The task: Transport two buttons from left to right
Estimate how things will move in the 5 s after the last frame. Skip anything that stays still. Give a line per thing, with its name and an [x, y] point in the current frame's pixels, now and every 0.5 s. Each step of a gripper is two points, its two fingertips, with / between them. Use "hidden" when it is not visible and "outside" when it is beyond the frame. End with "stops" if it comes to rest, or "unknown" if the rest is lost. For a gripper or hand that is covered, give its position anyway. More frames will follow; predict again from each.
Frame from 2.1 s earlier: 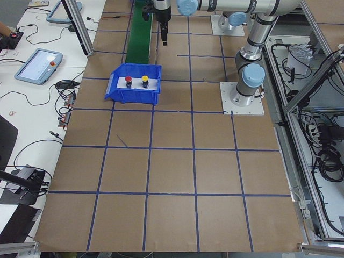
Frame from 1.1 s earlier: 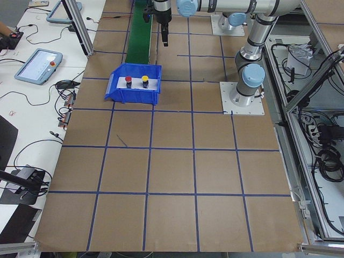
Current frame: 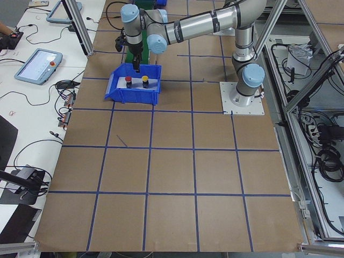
yellow push button: [145, 82] [145, 82] [145, 82] [145, 82] [145, 82] [144, 80] [142, 77] [140, 69] [137, 61] [135, 55] [136, 56]
robot's left gripper: [139, 71]/[141, 60] [140, 83]/[141, 71] [143, 85]/[143, 73] [145, 85]/[144, 74] [146, 86]/[146, 76] [146, 84]/[145, 78] [143, 79]/[142, 74] [139, 65]/[139, 59] [137, 52]/[137, 48] [135, 57]/[135, 53] [134, 58]/[133, 53]

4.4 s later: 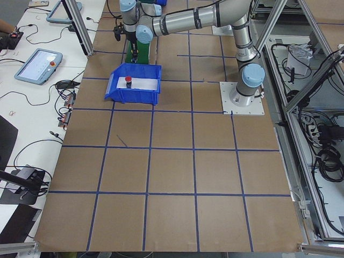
yellow push button: [135, 55] [136, 56] [137, 57] [138, 57] [138, 56] hidden hidden hidden hidden hidden [139, 46]
red push button: [128, 82] [128, 82] [128, 82] [128, 82] [128, 82] [128, 82] [128, 82] [128, 82] [128, 81] [128, 79] [131, 69]
robot's left gripper: [136, 57]/[135, 52] [134, 58]/[133, 53] [135, 58]/[134, 53] [135, 57]/[133, 47] [130, 58]/[129, 47] [125, 75]/[125, 64] [131, 86]/[130, 74] [130, 86]/[130, 76] [128, 85]/[128, 76] [127, 82]/[127, 76] [130, 72]/[129, 66]

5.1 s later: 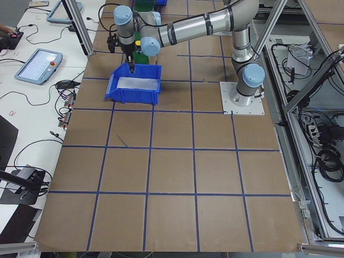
yellow push button: [139, 46] [139, 45] [139, 44] hidden hidden hidden hidden hidden [140, 36] stops
red push button: [132, 67] [134, 59] [137, 51] [137, 55] [137, 57] [137, 56] [138, 55] [138, 54] [138, 52] [138, 51] [138, 49]
robot's left gripper: [131, 68]/[131, 62] [134, 49]/[133, 44] [137, 51]/[136, 45] [136, 57]/[135, 52] [136, 58]/[136, 54] [136, 59]/[135, 49] [141, 51]/[139, 40] [153, 41]/[151, 31] [160, 38]/[157, 28] [159, 41]/[157, 31] [159, 41]/[157, 31]

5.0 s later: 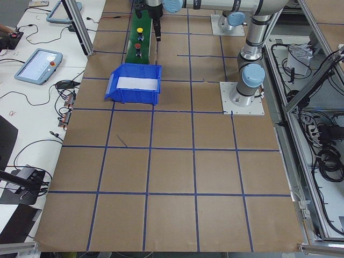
yellow push button: [140, 34] [140, 33] [140, 32] [141, 30] [141, 29] [141, 28] [141, 27] [141, 26] [141, 25] stops
red push button: [138, 49] [138, 48] [138, 47] [139, 45] [139, 44] [139, 43] [139, 42] [139, 41] [139, 40] [140, 39] [140, 37]

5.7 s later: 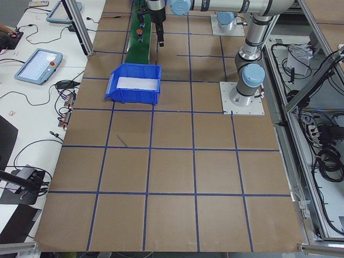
yellow push button: [142, 21] [142, 20] [142, 19] [142, 18] [142, 17] [142, 16] [142, 15] [142, 13] [142, 12] stops
red push button: [140, 35] [140, 34] [140, 33] [140, 32] [140, 31] [140, 30] [141, 29] [141, 27] [141, 26] stops
robot's right gripper: outside outside outside [159, 1]/outside [154, 3]/[144, 1] [152, 4]/[142, 3] stops

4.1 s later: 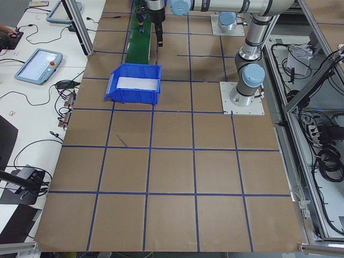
red push button: [141, 26] [141, 25] [141, 24] [141, 23] [142, 22] [142, 21] [142, 20] [142, 19] [142, 18] stops
robot's right gripper: [153, 3]/[142, 2] [152, 4]/[142, 3] [152, 6]/[141, 4] [152, 7]/[141, 6] [152, 9]/[141, 7] [151, 9]/[140, 8] [150, 9]/[139, 8] [147, 9]/[142, 9] outside outside outside

